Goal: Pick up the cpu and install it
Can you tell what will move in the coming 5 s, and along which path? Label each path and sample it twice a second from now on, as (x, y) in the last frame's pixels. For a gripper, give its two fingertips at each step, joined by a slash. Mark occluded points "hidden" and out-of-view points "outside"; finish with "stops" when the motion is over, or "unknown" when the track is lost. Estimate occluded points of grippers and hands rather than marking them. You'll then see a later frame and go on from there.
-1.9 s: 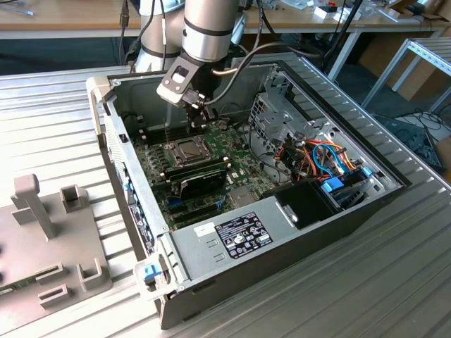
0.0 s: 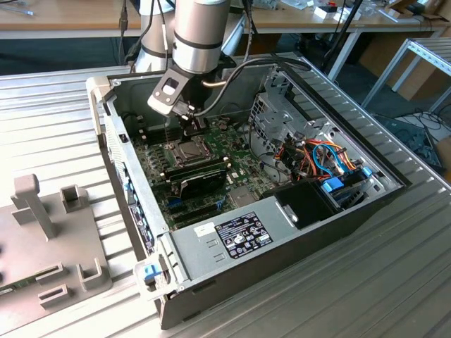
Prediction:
gripper: (187, 136)/(187, 136) (186, 137)/(186, 137) (186, 139)/(186, 139) (184, 144)/(184, 143) (183, 146)/(183, 146) (180, 148)/(180, 148) (178, 150)/(178, 149) stops

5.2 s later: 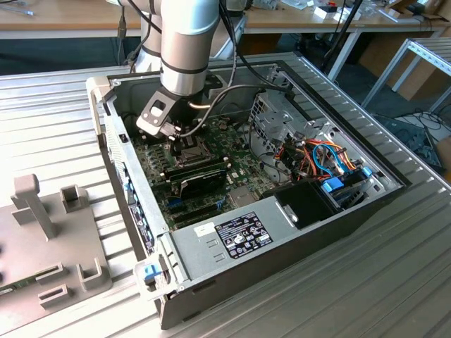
metal CPU socket lever: (166, 133) (166, 133) (166, 133) (166, 133) (168, 133) (170, 133) (172, 133) (173, 133) (177, 134) stops
gripper: (177, 152)/(177, 152) (177, 152)/(177, 152) (177, 152)/(177, 152) (177, 152)/(177, 152) (178, 148)/(178, 148) (178, 145)/(178, 145) (178, 143)/(178, 143) (180, 143)/(180, 143) (185, 142)/(185, 142) (192, 140)/(192, 140) (193, 140)/(193, 139)

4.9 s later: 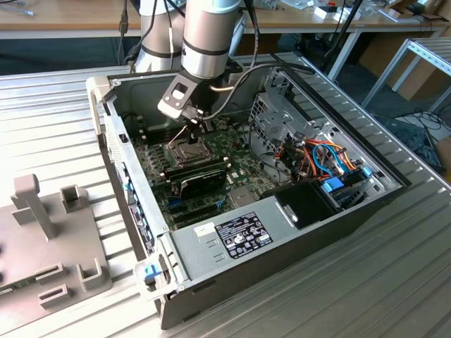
gripper: (193, 140)/(193, 140) (194, 137)/(194, 137) (194, 136)/(194, 136) (194, 136)/(194, 136) (193, 136)/(193, 136) (193, 136)/(193, 136) (193, 136)/(193, 136) (190, 135)/(189, 135) stops

